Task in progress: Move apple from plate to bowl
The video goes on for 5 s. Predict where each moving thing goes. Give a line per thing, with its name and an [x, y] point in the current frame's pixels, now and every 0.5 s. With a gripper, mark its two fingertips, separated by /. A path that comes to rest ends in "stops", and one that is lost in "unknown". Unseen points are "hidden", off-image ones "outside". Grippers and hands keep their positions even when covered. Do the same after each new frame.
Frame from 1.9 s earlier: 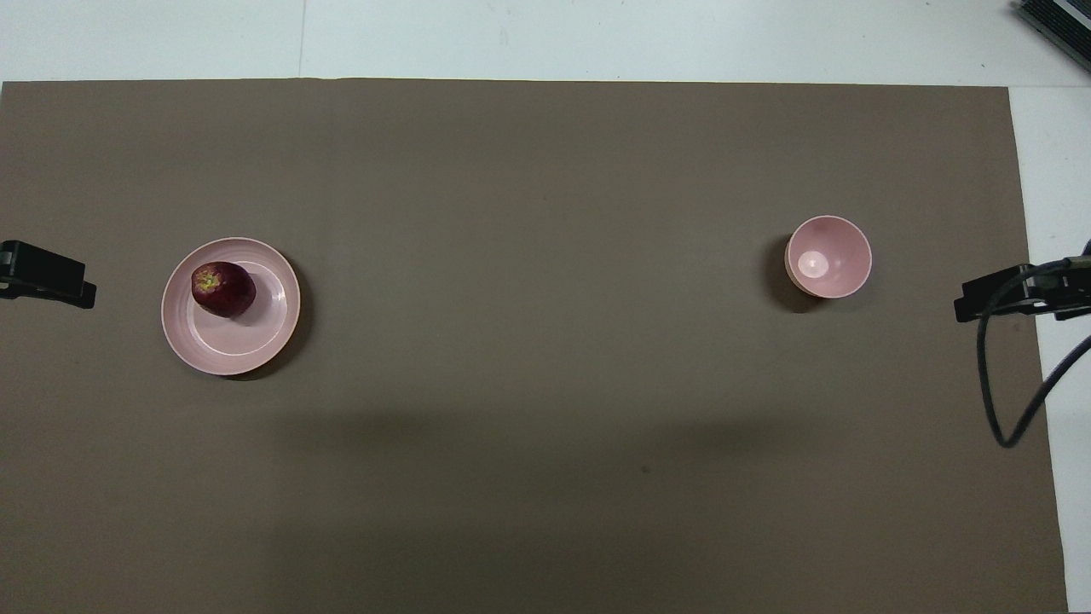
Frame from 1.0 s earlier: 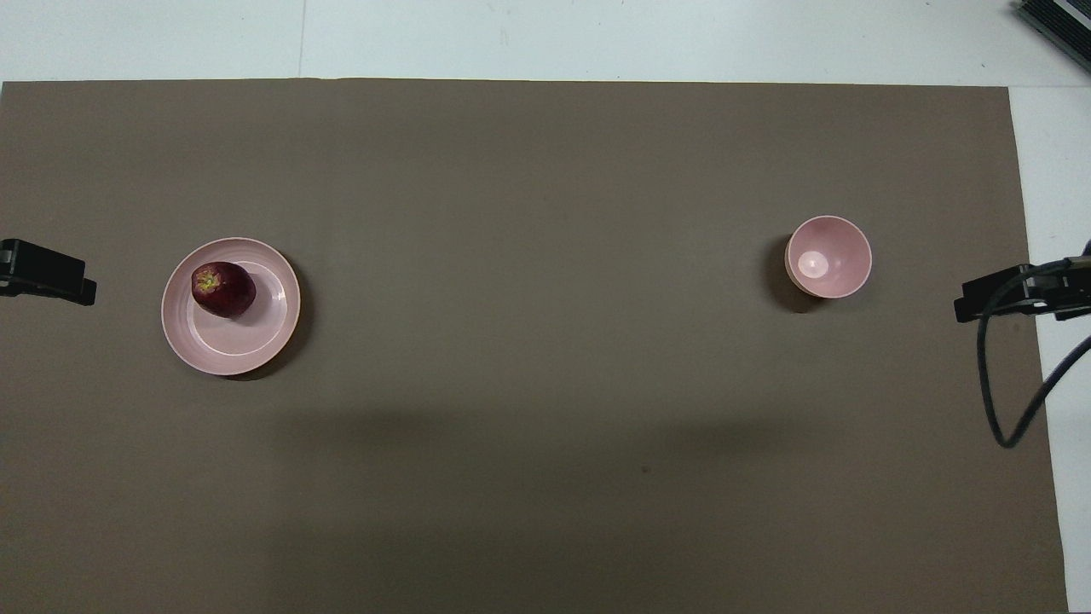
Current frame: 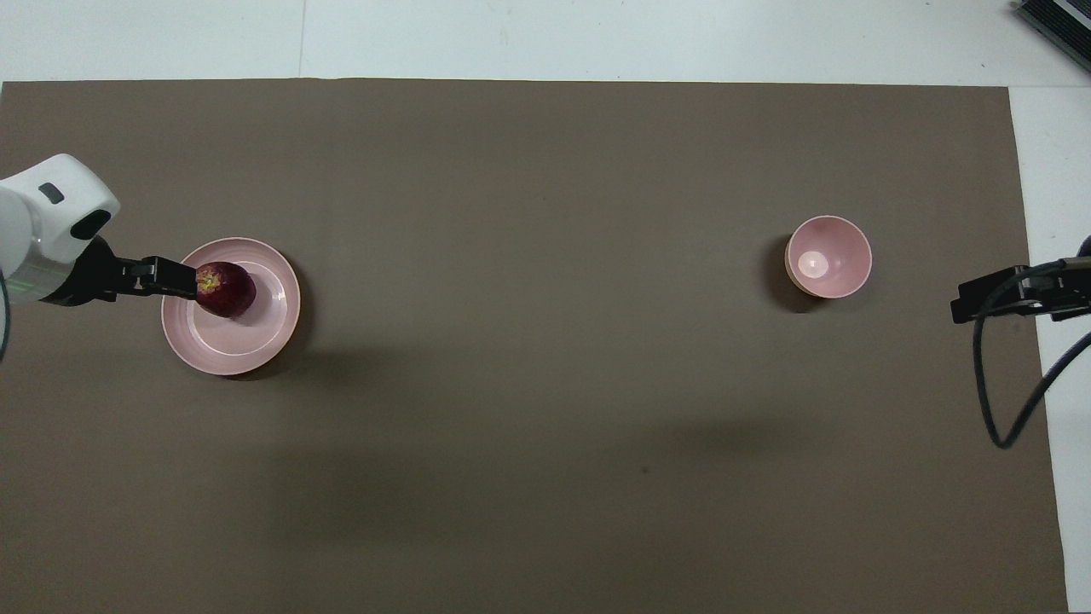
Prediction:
dark red apple: [223, 288] [223, 288] [223, 288] [220, 287] [213, 280] [227, 272] [344, 266] [426, 264] [448, 254] [567, 215] [598, 244]
robot's left gripper: [201, 294]/[128, 296] [235, 281]/[168, 282] [244, 276]/[181, 277] [239, 279]/[192, 279] [229, 265]/[182, 268] [262, 252]/[215, 265] [351, 237]/[314, 272] [431, 231]/[405, 282] [472, 187]/[459, 248] [558, 180]/[556, 244] [582, 206]/[581, 270]
robot's right gripper: [1049, 312]/[959, 313] [1048, 312]/[959, 313] [1047, 314]/[957, 315] [1045, 317]/[956, 318] [1027, 316]/[938, 321] [1002, 333]/[919, 335] [900, 329]/[848, 318] [768, 293]/[738, 286] [669, 281]/[651, 267] [637, 279]/[629, 266] [622, 291]/[615, 280]

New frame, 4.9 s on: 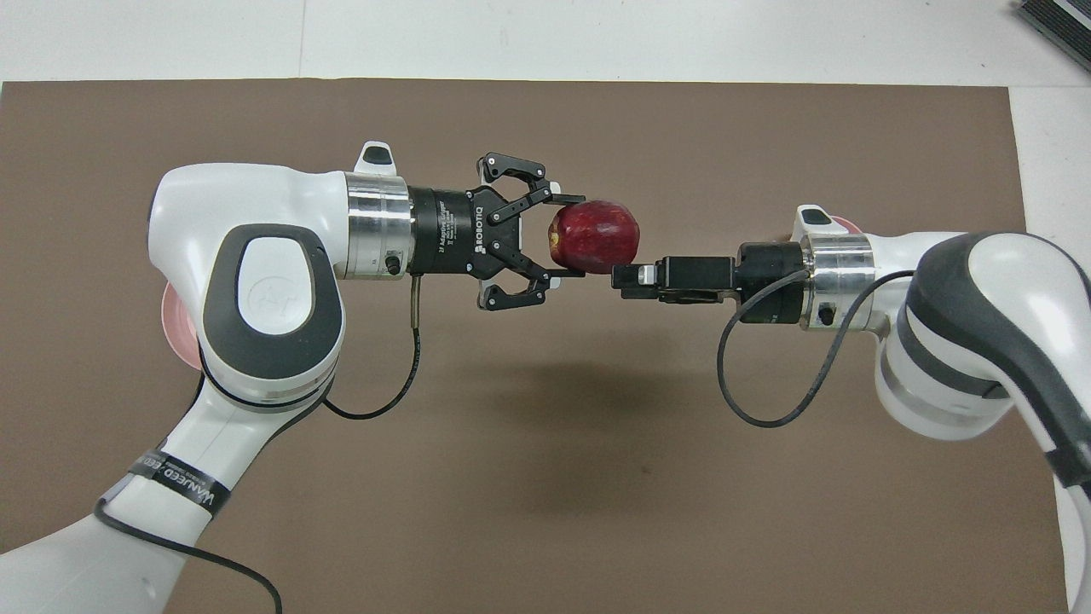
dark red apple: [595, 237] [615, 285] [616, 307] [619, 316] [620, 318] [630, 335] [669, 349] [741, 335] hidden hidden [825, 254]
robot's left gripper: [579, 201]/[579, 265] [606, 247]/[601, 311] [606, 269]/[597, 333] [611, 279]/[600, 343] [612, 279]/[600, 346] [604, 274]/[583, 360] [545, 271]/[502, 341] [492, 266]/[433, 315] [359, 274]/[290, 296] [261, 277]/[183, 276] [216, 270]/[134, 268]
robot's right gripper: [626, 286]/[619, 274] [621, 295]/[614, 289] [620, 299]/[615, 295] [615, 306]/[611, 303] [614, 307]/[610, 304] [621, 320]/[612, 321] [674, 344]/[648, 362] [757, 322]/[719, 353] [842, 247]/[796, 287] [873, 218]/[828, 261] [849, 224]/[806, 264]

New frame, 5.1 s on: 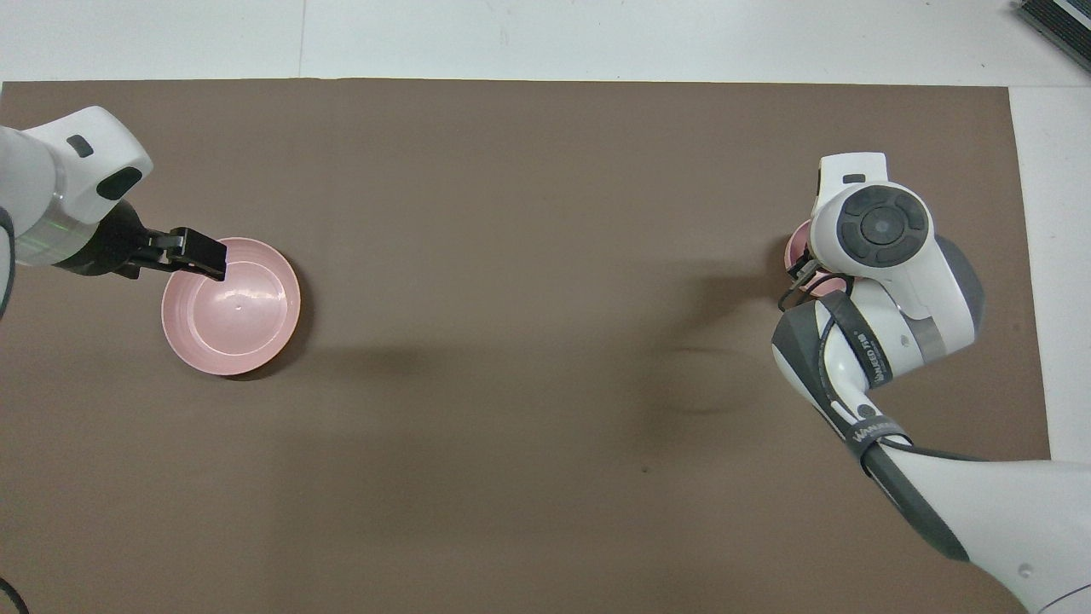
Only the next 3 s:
robot's left gripper: [215, 268]/[133, 267] [179, 264]/[92, 262] [146, 291]/[51, 287] [110, 302]/[11, 296] [94, 304]/outside stops
robot's right gripper: [850, 226]/[807, 265] [853, 224]/[806, 268] [858, 219]/[809, 263] [863, 237]/[805, 277] [880, 268]/[802, 274] [973, 275]/[885, 270] [1018, 285]/[929, 277]

